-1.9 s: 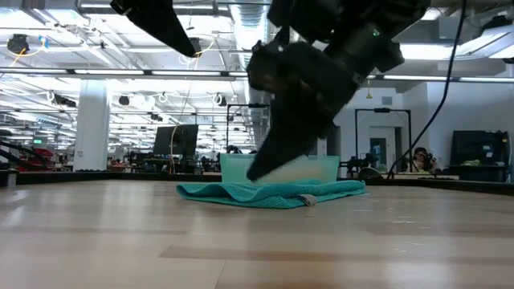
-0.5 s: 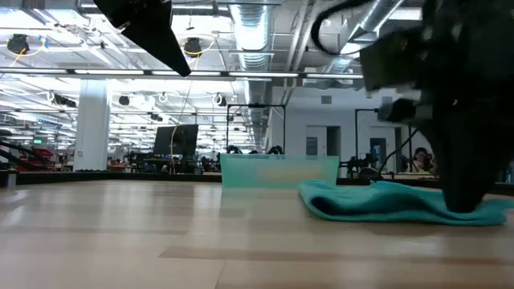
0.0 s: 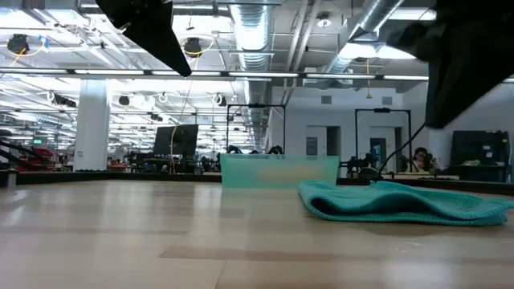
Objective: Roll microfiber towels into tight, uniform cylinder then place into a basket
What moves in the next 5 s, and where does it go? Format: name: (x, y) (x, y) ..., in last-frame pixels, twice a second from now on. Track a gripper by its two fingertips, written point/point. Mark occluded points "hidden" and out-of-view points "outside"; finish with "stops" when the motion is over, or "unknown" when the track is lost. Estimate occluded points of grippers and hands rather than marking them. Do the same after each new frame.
teal microfiber towel: (404, 204) (404, 204) (404, 204) (404, 204) (404, 204) (405, 204) (404, 203) (394, 200) (379, 192) (348, 159) (319, 130)
robot's left gripper: (190, 73)/(191, 74) (196, 75)/(199, 76) (262, 62)/(253, 56) (318, 106)/(308, 114) (333, 143)/(316, 156) (345, 179)/(332, 195) (339, 202)/(329, 218) (336, 209)/(332, 215) (316, 208)/(315, 209) (287, 136)/(287, 136) (251, 61)/(251, 61)
robot's right gripper: (438, 129)/(434, 129) (454, 135)/(452, 135) (434, 130)/(431, 130) (441, 119)/(429, 122) (490, 120)/(452, 128) outside/(479, 153) outside/(472, 229) (471, 235)/(447, 226) (446, 220)/(443, 219) (422, 146)/(422, 146) (392, 47)/(391, 48)

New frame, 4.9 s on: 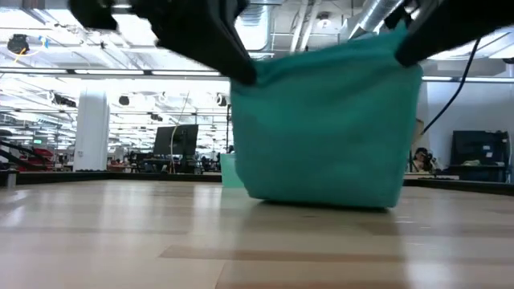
teal microfiber towel: (324, 128) (299, 139) (293, 151) (299, 165) (306, 179) (307, 184) (308, 188) stops
robot's left gripper: (259, 79)/(259, 79) (248, 56)/(248, 56) (261, 102)/(261, 102) (280, 137)/(280, 138) (283, 144)/(283, 144) (278, 146)/(280, 151) (287, 128)/(289, 133) (287, 134)/(288, 139) (282, 137)/(284, 142) (289, 139)/(289, 144) (284, 164)/(282, 170)
robot's right gripper: (400, 60)/(400, 61) (358, 51)/(358, 51) (347, 124)/(347, 124) (363, 164)/(363, 164) (364, 176)/(364, 176) (365, 177)/(366, 177) (365, 177)/(365, 177) (362, 177)/(367, 175) (370, 157)/(375, 157) (369, 142)/(366, 141) (343, 160)/(339, 157)

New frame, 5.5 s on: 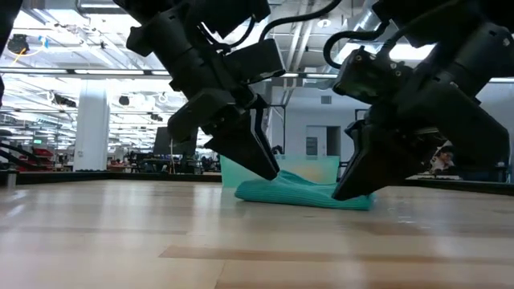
teal microfiber towel: (306, 192) (306, 192) (306, 192) (308, 193) (313, 194) (319, 196) (323, 196) (328, 195) (333, 194) stops
robot's left gripper: (280, 170)/(277, 175) (271, 178)/(268, 182) (269, 182)/(264, 187) (251, 202)/(247, 204) (237, 192)/(230, 190) (291, 145)/(288, 149) (277, 176)/(275, 181) (273, 183)/(272, 186) (267, 188)/(268, 188) (270, 172)/(271, 175) (263, 124)/(263, 130)
robot's right gripper: (342, 207)/(341, 207) (346, 208)/(345, 208) (347, 210)/(346, 209) (348, 211)/(347, 211) (372, 205)/(369, 204) (357, 139)/(355, 138) (345, 165)/(344, 164) (353, 181)/(353, 180) (364, 197)/(364, 196) (361, 185)/(361, 184) (372, 133)/(372, 131)

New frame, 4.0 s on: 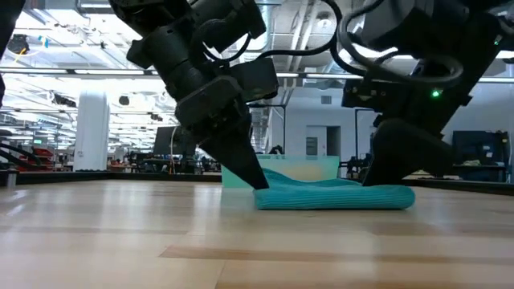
robot's left gripper: (267, 188)/(268, 188) (270, 172)/(271, 175) (263, 124)/(263, 130) (255, 80)/(253, 88) (260, 104)/(257, 109) (276, 111)/(272, 116) (288, 116)/(282, 122) (289, 172)/(279, 191) (300, 176)/(293, 195) (287, 187)/(282, 203) (282, 191)/(279, 204)
robot's right gripper: (364, 197)/(364, 196) (361, 185)/(361, 184) (372, 133)/(372, 131) (410, 92)/(410, 91) (396, 99)/(395, 98) (396, 129)/(393, 125) (411, 168)/(401, 158) (446, 176)/(431, 164) (409, 169)/(400, 160) (406, 188)/(393, 176) (406, 204)/(388, 186)

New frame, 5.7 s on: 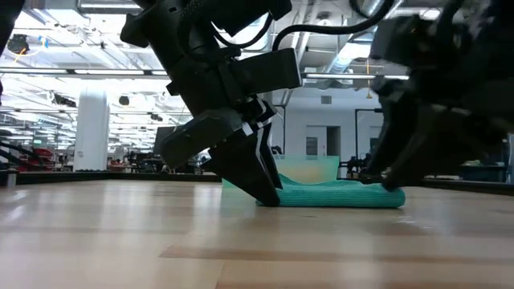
teal microfiber towel: (329, 193) (327, 195) (325, 196) (323, 197) (316, 196) (308, 195) (308, 195) (310, 196) (304, 195) (307, 196) (310, 197)
robot's left gripper: (278, 195)/(275, 205) (275, 197)/(273, 206) (269, 201)/(267, 207) (251, 194)/(244, 194) (252, 142)/(243, 144) (279, 158)/(275, 164) (270, 177)/(263, 181) (277, 192)/(275, 199) (267, 200)/(263, 206) (281, 162)/(273, 172) (326, 183)/(322, 197)
robot's right gripper: (387, 187)/(370, 172) (389, 214)/(374, 201) (380, 215)/(377, 214) (398, 206)/(396, 206) (384, 193)/(383, 193) (376, 193)/(376, 193) (376, 194)/(375, 194) (381, 200)/(380, 200) (374, 196)/(373, 196) (380, 195)/(379, 195) (385, 193)/(384, 193)

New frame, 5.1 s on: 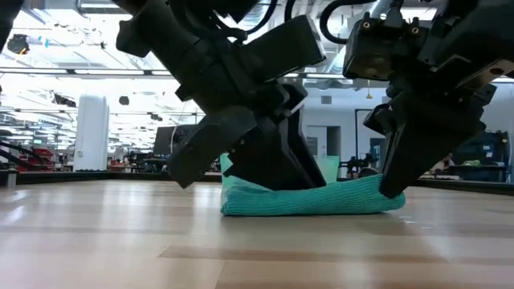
teal microfiber towel: (311, 197) (290, 194) (267, 195) (262, 194) (265, 194) (268, 194) (268, 193) (258, 190) (254, 187) (251, 187) (244, 186)
robot's left gripper: (327, 185)/(323, 199) (321, 190)/(319, 203) (321, 191)/(320, 203) (316, 192)/(314, 204) (310, 154)/(309, 167) (318, 166)/(317, 175) (310, 186)/(310, 196) (311, 190)/(312, 200) (309, 190)/(310, 200) (305, 189)/(305, 201) (300, 189)/(300, 202)
robot's right gripper: (385, 193)/(384, 193) (366, 179)/(366, 179) (341, 178)/(341, 178) (334, 179)/(335, 179) (337, 179)/(337, 179) (342, 179)/(342, 179) (340, 178)/(340, 178) (323, 174)/(323, 174) (315, 181)/(315, 181) (306, 178)/(307, 178) (301, 188)/(301, 188)

